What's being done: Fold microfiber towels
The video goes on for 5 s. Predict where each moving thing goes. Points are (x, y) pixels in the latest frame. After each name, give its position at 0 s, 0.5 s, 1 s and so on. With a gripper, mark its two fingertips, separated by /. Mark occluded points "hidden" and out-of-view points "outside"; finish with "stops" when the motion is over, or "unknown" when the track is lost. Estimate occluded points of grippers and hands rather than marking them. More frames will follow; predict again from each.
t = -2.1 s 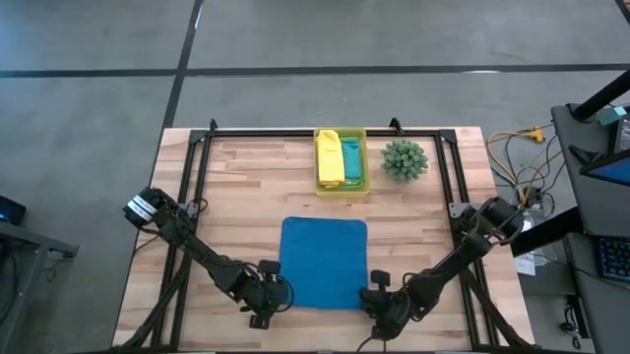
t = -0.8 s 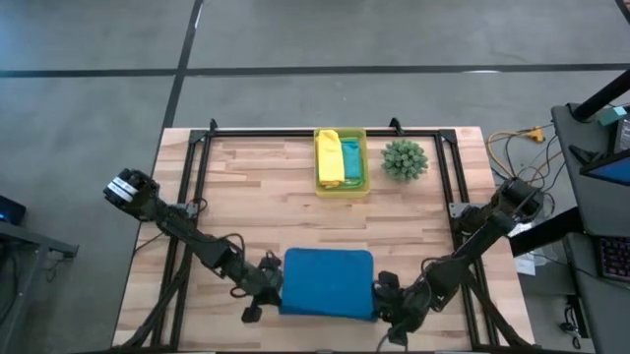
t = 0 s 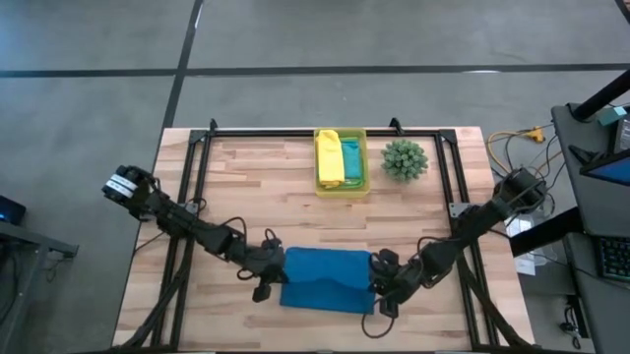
blue microfiber towel: (328, 280) (327, 276) (326, 272) (324, 269) (321, 266) (321, 266) (321, 266) (322, 265) stops
robot's left gripper: (289, 282)/(289, 282) (291, 265)/(291, 265) (288, 256)/(288, 256) (289, 247)/(289, 247) (283, 243)/(283, 247) (282, 236)/(283, 243) (285, 265)/(285, 265) (283, 277)/(283, 277) (298, 278)/(298, 278) (344, 254)/(344, 254) (348, 249)/(348, 249)
robot's right gripper: (368, 291)/(368, 291) (365, 280)/(365, 280) (362, 269)/(362, 268) (365, 259)/(365, 259) (361, 250)/(363, 246) (350, 261)/(352, 257) (351, 253)/(351, 253) (352, 246)/(352, 246) (352, 257)/(352, 257) (353, 276)/(353, 276) (339, 294)/(339, 294)

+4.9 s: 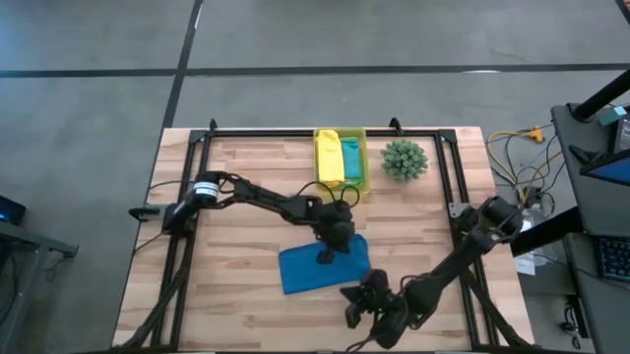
robot's left gripper: (349, 253)/(349, 253) (344, 233)/(344, 233) (335, 230)/(335, 230) (291, 256)/(291, 256) (297, 288)/(297, 288) (310, 284)/(310, 284) (320, 240)/(320, 240) (312, 229)/(312, 229) (309, 228)/(309, 228) (311, 225)/(311, 225) (287, 286)/(287, 286)
robot's right gripper: (341, 290)/(341, 290) (340, 295)/(340, 295) (337, 276)/(337, 276) (340, 255)/(340, 255) (338, 246)/(338, 246) (333, 267)/(333, 267) (325, 293)/(325, 293) (332, 303)/(332, 303) (338, 305)/(338, 305) (343, 303)/(343, 303) (347, 304)/(346, 299)

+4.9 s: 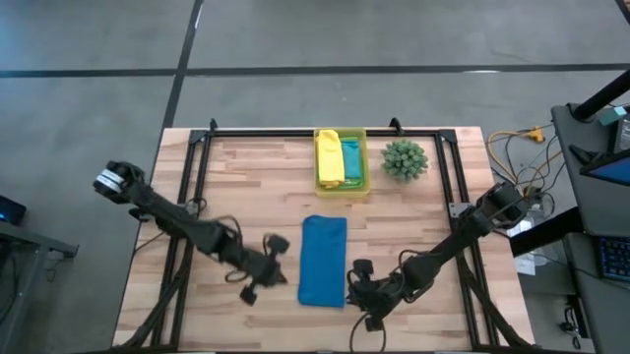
blue microfiber towel: (323, 262) (323, 262) (322, 262) (321, 264) (321, 265) (321, 265) (322, 265) (321, 270) (321, 275) (320, 280) (315, 274)
robot's left gripper: (288, 277)/(288, 277) (299, 292)/(293, 299) (303, 294)/(295, 304) (299, 297)/(295, 301) (299, 297)/(297, 299) (299, 296)/(296, 299) (296, 298)/(296, 298) (296, 309)/(296, 309) (298, 329)/(298, 329) (301, 300)/(301, 300) (297, 276)/(297, 276)
robot's right gripper: (347, 302)/(347, 300) (350, 306)/(344, 294) (346, 301)/(341, 291) (347, 303)/(341, 294) (343, 308)/(337, 299) (338, 311)/(332, 303) (338, 307)/(338, 307) (338, 321)/(338, 321) (340, 323)/(340, 323) (341, 305)/(341, 305) (332, 284)/(332, 284)

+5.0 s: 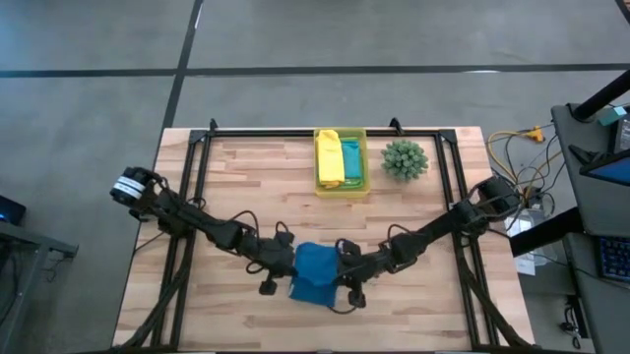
blue microfiber towel: (315, 274) (316, 268) (318, 260) (317, 243) (315, 234) stops
robot's left gripper: (297, 276)/(297, 276) (300, 263)/(300, 263) (304, 248)/(304, 248) (301, 236)/(301, 236) (298, 210)/(300, 215) (307, 221)/(308, 223) (310, 222)/(310, 222) (309, 222)/(309, 222) (309, 220)/(309, 220) (310, 211)/(310, 211) (308, 218)/(308, 226)
robot's right gripper: (332, 284)/(332, 284) (333, 270)/(333, 270) (339, 253)/(339, 253) (337, 235)/(337, 235) (333, 220)/(336, 215) (334, 258)/(334, 247) (331, 263)/(328, 251) (335, 256)/(332, 245) (336, 258)/(335, 255) (330, 258)/(330, 258) (325, 245)/(325, 245)

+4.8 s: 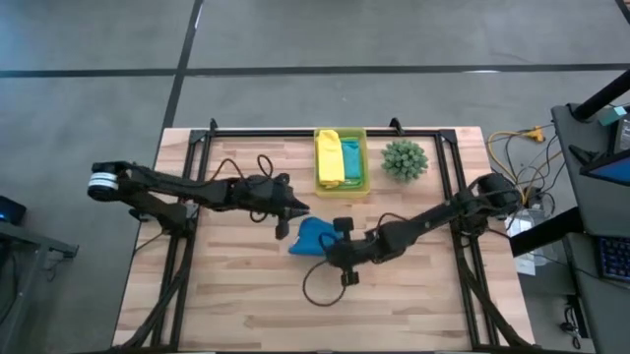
blue microfiber towel: (314, 238) (311, 237) (309, 236) (309, 233) (319, 213) (334, 180) (345, 148) (342, 128) (345, 146) (343, 157) (341, 166)
robot's left gripper: (310, 208)/(310, 210) (308, 231)/(306, 245) (299, 239)/(299, 253) (298, 236)/(298, 236) (306, 201)/(306, 201) (319, 171)/(319, 171) (336, 140)/(336, 140) (331, 114)/(331, 114) (337, 147)/(337, 147) (335, 168)/(335, 168) (334, 171)/(334, 179)
robot's right gripper: (327, 253)/(327, 252) (323, 240)/(323, 240) (321, 239)/(321, 239) (324, 235)/(324, 235) (336, 204)/(336, 204) (353, 167)/(353, 167) (368, 132)/(368, 132) (363, 112)/(363, 112) (367, 135)/(367, 135) (361, 159)/(361, 159) (356, 176)/(358, 172)

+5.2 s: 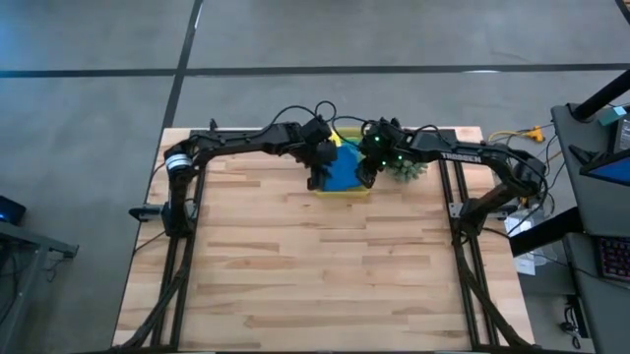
robot's left gripper: (331, 166)/(332, 176) (326, 165)/(326, 166) (322, 146)/(322, 146) (318, 143)/(318, 143) (247, 113)/(247, 113) (214, 133)/(214, 133) (219, 144)/(219, 144) (226, 145)/(226, 145) (226, 155)/(226, 155) (246, 180)/(246, 180) (255, 199)/(255, 199)
robot's right gripper: (355, 173)/(358, 167) (353, 182)/(353, 182) (357, 162)/(357, 162) (356, 137)/(356, 137) (452, 101)/(449, 97) (466, 146)/(461, 143) (474, 143)/(470, 141) (459, 147)/(457, 145) (470, 154)/(466, 151) (435, 165)/(433, 163) (407, 183)/(407, 180)

